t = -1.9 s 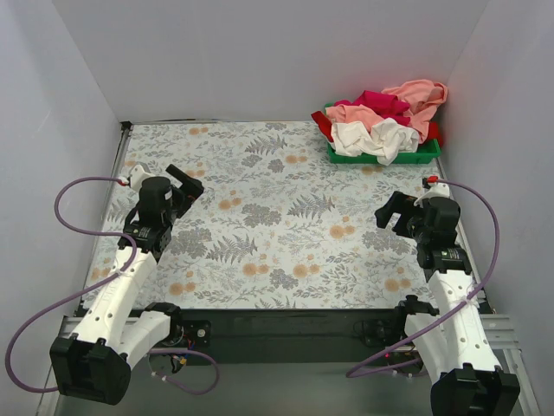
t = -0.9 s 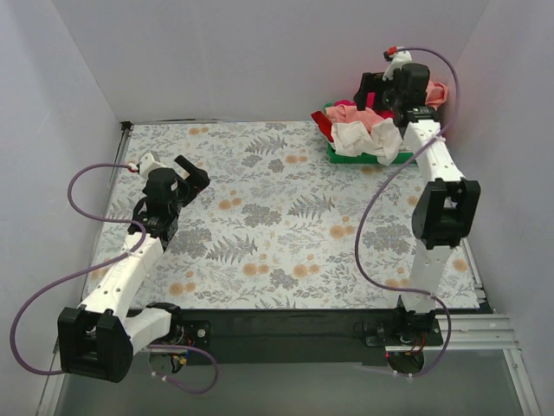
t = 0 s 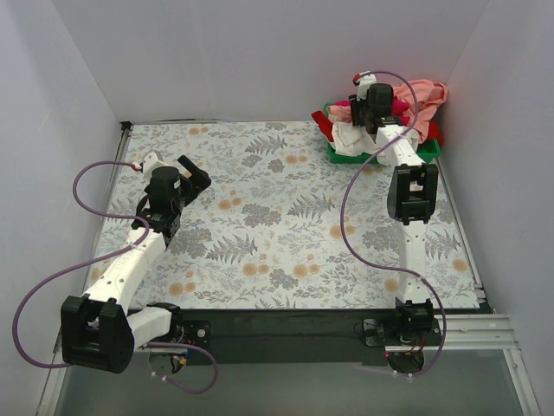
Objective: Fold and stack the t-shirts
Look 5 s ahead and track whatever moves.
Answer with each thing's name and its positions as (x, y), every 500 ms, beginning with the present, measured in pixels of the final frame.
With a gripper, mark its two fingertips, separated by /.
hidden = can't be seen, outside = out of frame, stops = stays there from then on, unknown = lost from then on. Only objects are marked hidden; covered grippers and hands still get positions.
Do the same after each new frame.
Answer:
salmon pink t-shirt: (400, 108) (393, 106) (381, 88) (374, 70) (365, 85) (361, 114) (362, 123) (364, 123) (369, 105) (373, 59) (341, 62)
magenta t-shirt: (379, 107) (375, 100) (365, 61) (362, 43) (356, 69) (354, 99) (355, 108) (355, 109) (353, 111) (355, 108) (358, 108)
robot's right gripper: (354, 115)/(363, 112) (363, 103)/(363, 103) (379, 37)/(379, 37) outside (395, 5)/(395, 5) (367, 82)/(388, 84) (362, 110)/(390, 105) (363, 135)/(367, 134) (379, 78)/(379, 78) outside outside

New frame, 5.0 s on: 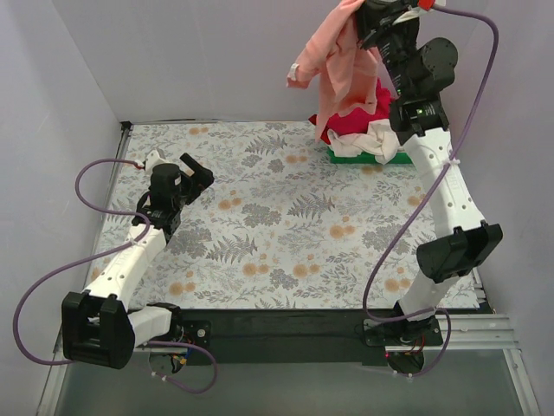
salmon pink t-shirt: (341, 62) (289, 172) (299, 200) (301, 206) (301, 206) (299, 207) (296, 208) (288, 208) (281, 176) (255, 173) (260, 117)
robot's left gripper: (188, 190)/(210, 171) (187, 187)/(206, 166) (218, 218)/(237, 198) (250, 202)/(272, 188) (266, 197)/(277, 190) (272, 188)/(273, 188) (266, 178)/(268, 177) (253, 174)/(254, 174) (199, 111)/(200, 110) (145, 52)/(147, 51) (185, 39)/(187, 38)
robot's right gripper: outside (331, 139)/(340, 137) (349, 200)/(374, 200) (349, 226)/(373, 228) (352, 228)/(377, 231) (354, 232)/(380, 236) (350, 220)/(374, 223) (354, 218)/(354, 218) (384, 142)/(384, 142) (387, 85)/(387, 85) (339, 46)/(339, 46)

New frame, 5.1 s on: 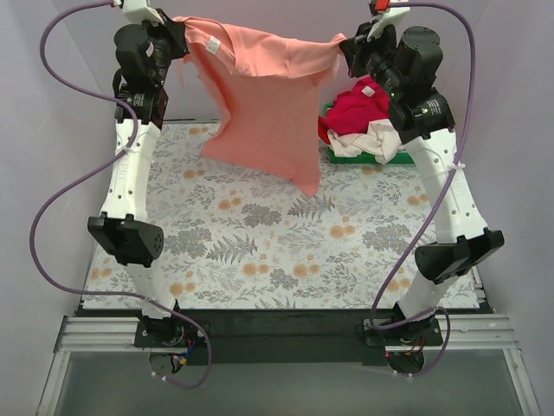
salmon pink t-shirt: (265, 97) (247, 168) (252, 213) (251, 213) (251, 213) (249, 220) (250, 224) (253, 224) (254, 225) (264, 229) (267, 231)
robot's left gripper: (180, 22)/(182, 22) (146, 170)/(161, 161) (141, 212)/(148, 184) (186, 218)/(201, 192) (181, 238)/(196, 212) (178, 211)/(193, 189) (217, 172)/(234, 156) (206, 185)/(226, 168) (204, 206)/(223, 189) (195, 209)/(214, 189) (191, 207)/(211, 188)
robot's right gripper: (343, 41)/(343, 41) (334, 183)/(334, 183) (327, 235)/(347, 227) (307, 206)/(329, 199) (286, 196)/(307, 188) (289, 238)/(311, 228) (271, 282)/(292, 267) (298, 217)/(323, 212) (321, 236)/(348, 234) (350, 263)/(377, 271) (339, 224)/(368, 226)

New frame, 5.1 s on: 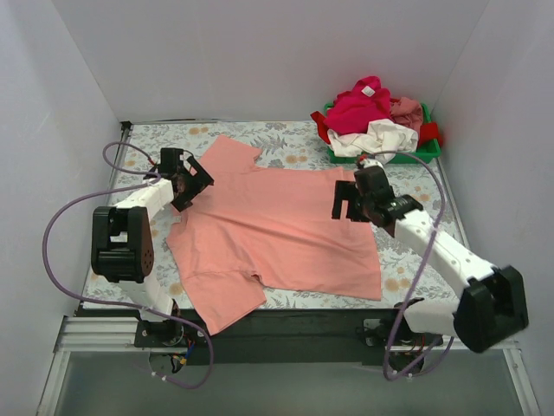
salmon pink t-shirt: (267, 231) (267, 231) (267, 231) (267, 231) (267, 231) (266, 225) (266, 218) stops
robot's left gripper: (191, 203)/(211, 184) (202, 187)/(222, 170) (199, 186)/(220, 170) (198, 188)/(219, 173) (200, 186)/(222, 172) (205, 174)/(226, 161) (205, 174)/(227, 161) (221, 223)/(248, 208) (214, 286)/(242, 268) (196, 307)/(225, 295) (210, 302)/(220, 298)
robot's right gripper: (334, 212)/(363, 214) (327, 193)/(351, 195) (336, 187)/(359, 192) (342, 186)/(365, 190) (324, 190)/(347, 189) (328, 174)/(351, 173) (329, 175)/(352, 174) (332, 188)/(359, 187) (336, 208)/(363, 207) (338, 213)/(365, 213) (340, 212)/(367, 212)

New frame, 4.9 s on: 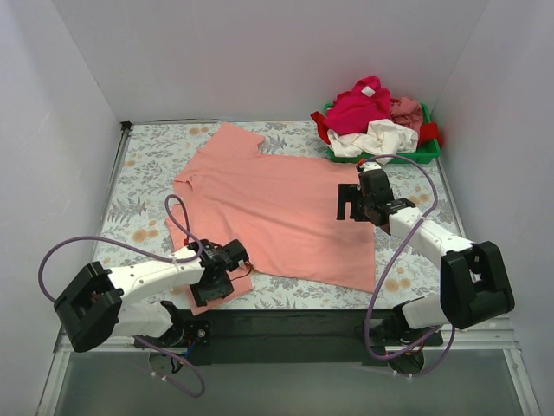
salmon pink t-shirt: (266, 218) (266, 218) (266, 218) (266, 218) (266, 218) (266, 217) (266, 215) (268, 210) (268, 203) (268, 199) (268, 195)
robot's left gripper: (205, 304)/(220, 297) (214, 300)/(216, 299) (205, 295)/(207, 294) (204, 295)/(205, 294) (206, 292)/(208, 291) (205, 289)/(207, 288) (207, 283)/(208, 282) (216, 251)/(218, 250) (219, 224)/(220, 223) (216, 208)/(218, 207) (219, 195)/(221, 194)
robot's right gripper: (339, 212)/(366, 212) (344, 217)/(373, 219) (340, 275)/(368, 277) (343, 282)/(369, 289) (342, 283)/(369, 292) (349, 279)/(358, 283) (354, 279)/(354, 279) (351, 256)/(351, 256) (352, 237)/(352, 237) (351, 227)/(351, 227) (351, 219)/(351, 219)

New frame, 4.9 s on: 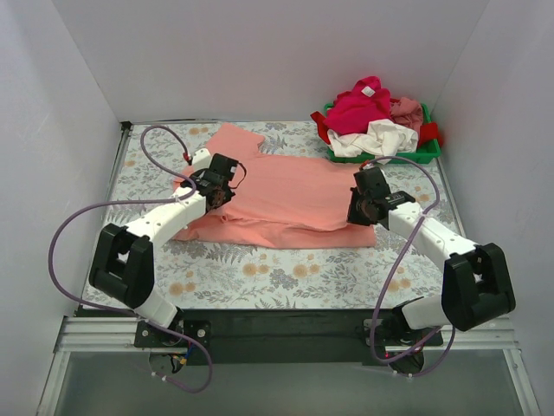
salmon pink t-shirt: (268, 195) (268, 193) (268, 193) (268, 193) (268, 193) (271, 192) (275, 191) (283, 185) (283, 187) (280, 198) (279, 198)
robot's left gripper: (219, 197)/(220, 196) (221, 191)/(222, 190) (204, 186)/(228, 173) (211, 213)/(234, 197) (214, 218)/(237, 202) (221, 202)/(244, 187) (228, 180)/(250, 166) (240, 161)/(261, 149) (237, 169)/(260, 157) (232, 190)/(256, 177) (243, 194)/(266, 180)
robot's right gripper: (351, 219)/(351, 219) (352, 215)/(352, 215) (346, 205)/(368, 210) (315, 222)/(338, 223) (313, 227)/(336, 227) (315, 227)/(338, 228) (318, 227)/(341, 227) (321, 227)/(345, 228) (323, 228)/(348, 229) stops

